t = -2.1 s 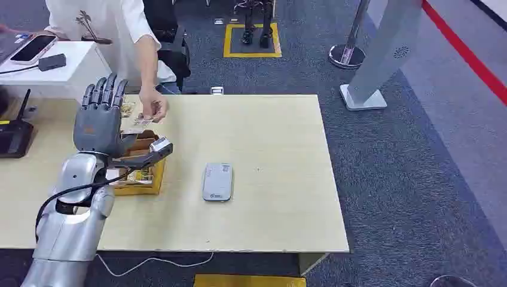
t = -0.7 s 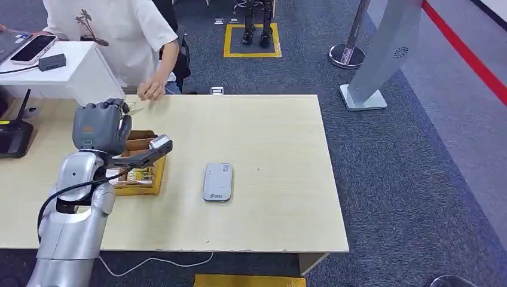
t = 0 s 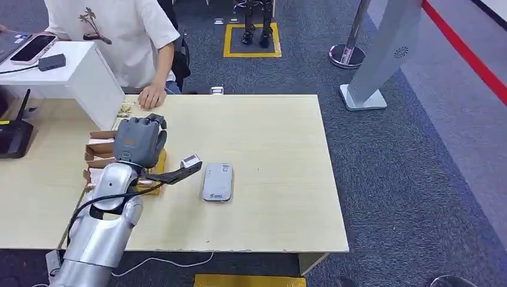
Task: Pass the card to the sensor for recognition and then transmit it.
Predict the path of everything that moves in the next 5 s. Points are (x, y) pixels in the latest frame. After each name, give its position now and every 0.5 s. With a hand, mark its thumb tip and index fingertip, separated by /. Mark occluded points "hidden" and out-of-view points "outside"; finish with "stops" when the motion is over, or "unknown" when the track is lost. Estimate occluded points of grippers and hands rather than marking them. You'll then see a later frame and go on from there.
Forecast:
printed picture card: hidden hidden hidden hidden (199, 185) (201, 186) (204, 189) hidden hidden hidden (105, 89)
grey card reader: (218, 182) (218, 182) (218, 182) (218, 182) (218, 182) (221, 182) (231, 182) (231, 182) (221, 183) (214, 183) (214, 183)
robot hand: (163, 131)/(163, 124) (190, 155)/(192, 147) (202, 174)/(204, 167) (198, 181)/(200, 174) (195, 187)/(196, 180) (194, 190)/(195, 184) (196, 192)/(198, 186) (186, 174)/(186, 168) (139, 127)/(137, 120) (104, 108)/(101, 101) (85, 108)/(78, 94)
human hand on the right: (139, 101)/(142, 107) (139, 101)/(143, 109) (140, 101)/(143, 109) (140, 101)/(143, 109) (140, 101)/(143, 109) (141, 101)/(144, 109) (152, 109)/(158, 114) (201, 151)/(223, 146) (205, 171)/(233, 167) (148, 129)/(161, 132) (102, 85)/(100, 93)

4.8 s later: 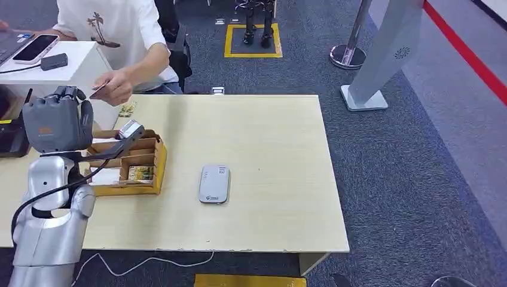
printed picture card: (99, 90) (113, 87) (127, 83) (141, 98) (147, 109) stops
robot hand: (86, 102)/(83, 95) (82, 116)/(69, 92) (78, 131)/(55, 88) (77, 136)/(49, 86) (105, 140)/(89, 89) (136, 142)/(135, 90) (143, 140)/(143, 88) (144, 141)/(144, 88) (141, 159)/(143, 110) (136, 185)/(140, 139) (132, 204)/(134, 159)
human hand on the right: (95, 87)/(93, 96) (112, 83)/(112, 89) (128, 78)/(131, 83) (142, 88)/(146, 96) (138, 100)/(141, 107) (130, 102)/(134, 107) (132, 101)/(136, 106) (132, 101)/(136, 106) (129, 101)/(133, 107) (126, 101)/(129, 107) (125, 102)/(128, 108)

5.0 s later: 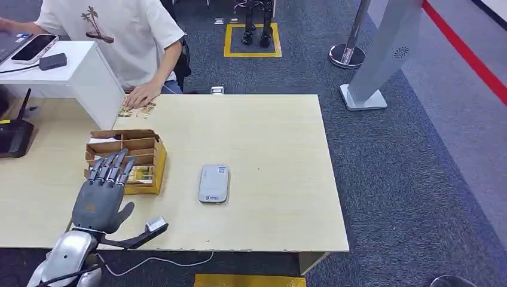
robot hand: (132, 204)/(134, 159) (126, 204)/(126, 159) (105, 198)/(100, 150) (100, 180)/(94, 132) (108, 168)/(102, 119) (126, 162)/(121, 112) (138, 166)/(136, 117) (133, 189)/(133, 141) (129, 212)/(130, 164) (123, 209)/(124, 161) (118, 199)/(116, 152)

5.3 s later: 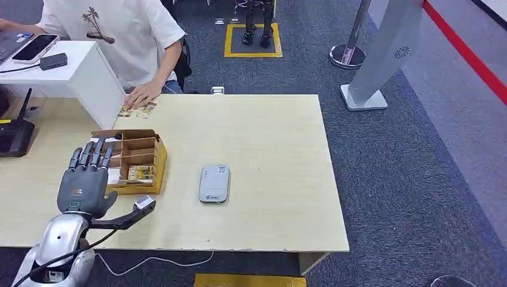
robot hand: (115, 193)/(111, 147) (122, 189)/(120, 144) (130, 186)/(130, 142) (136, 180)/(137, 143) (138, 167)/(138, 156) (136, 163)/(138, 156) (135, 160)/(137, 152) (134, 152)/(137, 144) (135, 136)/(137, 129) (136, 119)/(139, 113) (143, 112)/(144, 100)
human hand on the right: (125, 102)/(128, 108) (125, 102)/(128, 108) (125, 102)/(128, 108) (125, 102)/(128, 108) (127, 103)/(130, 108) (135, 114)/(141, 121) (131, 153)/(142, 169) (133, 163)/(141, 177) stops

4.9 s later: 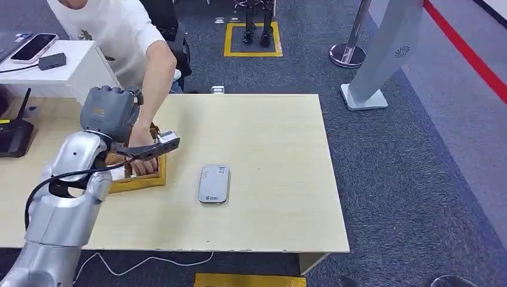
robot hand: (137, 105)/(140, 99) (165, 140)/(160, 105) (176, 146)/(158, 96) (176, 143)/(158, 96) (176, 143)/(158, 95) (166, 152)/(156, 104) (156, 161)/(154, 113) (148, 173)/(154, 124) (151, 189)/(160, 143) (157, 202)/(165, 155) (160, 216)/(168, 170)
human hand on the right: (130, 164)/(139, 174) (136, 159)/(143, 168) (140, 155)/(148, 165) (143, 153)/(149, 168) (159, 136)/(165, 148) (160, 137)/(168, 152) (160, 139)/(170, 156) (158, 133)/(169, 150) (150, 108)/(154, 117) stops

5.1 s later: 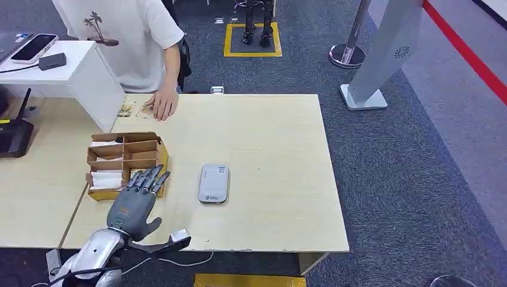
robot hand: (160, 219)/(169, 173) (148, 215)/(153, 168) (137, 210)/(136, 163) (129, 206)/(125, 159) (134, 202)/(131, 156) (139, 198)/(137, 154) (141, 193)/(139, 156) (142, 188)/(141, 161) (141, 183)/(139, 172) (140, 182)/(138, 169) (141, 186)/(138, 162)

